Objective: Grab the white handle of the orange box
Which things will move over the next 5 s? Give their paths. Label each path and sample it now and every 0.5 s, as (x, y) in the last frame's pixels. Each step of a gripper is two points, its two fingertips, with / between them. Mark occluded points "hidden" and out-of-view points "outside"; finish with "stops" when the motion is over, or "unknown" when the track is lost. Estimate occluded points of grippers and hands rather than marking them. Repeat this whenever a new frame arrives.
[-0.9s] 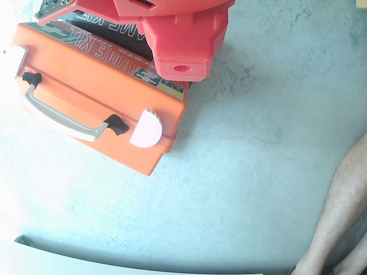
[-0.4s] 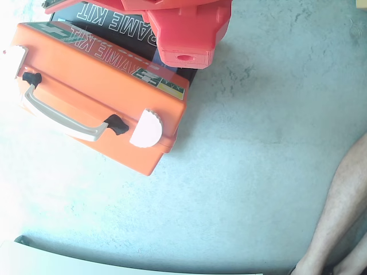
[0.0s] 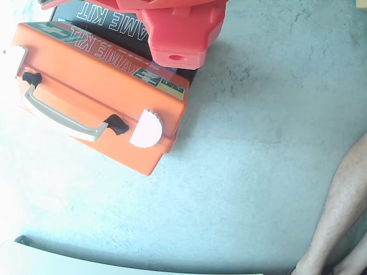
orange first-aid box with white handle: (102, 95) (102, 95) (102, 95) (102, 95) (102, 95) (102, 95) (102, 95) (102, 95) (126, 102) (150, 109) (172, 111)
red robot gripper: (178, 65)/(179, 53) (109, 56)/(116, 45) (95, 67)/(104, 55) (86, 96)/(99, 76) (76, 124)/(95, 98) (71, 142)/(93, 110) (73, 157)/(92, 122) (73, 158)/(89, 129) (80, 144)/(93, 127) (86, 129)/(96, 124) (41, 178)/(56, 176)

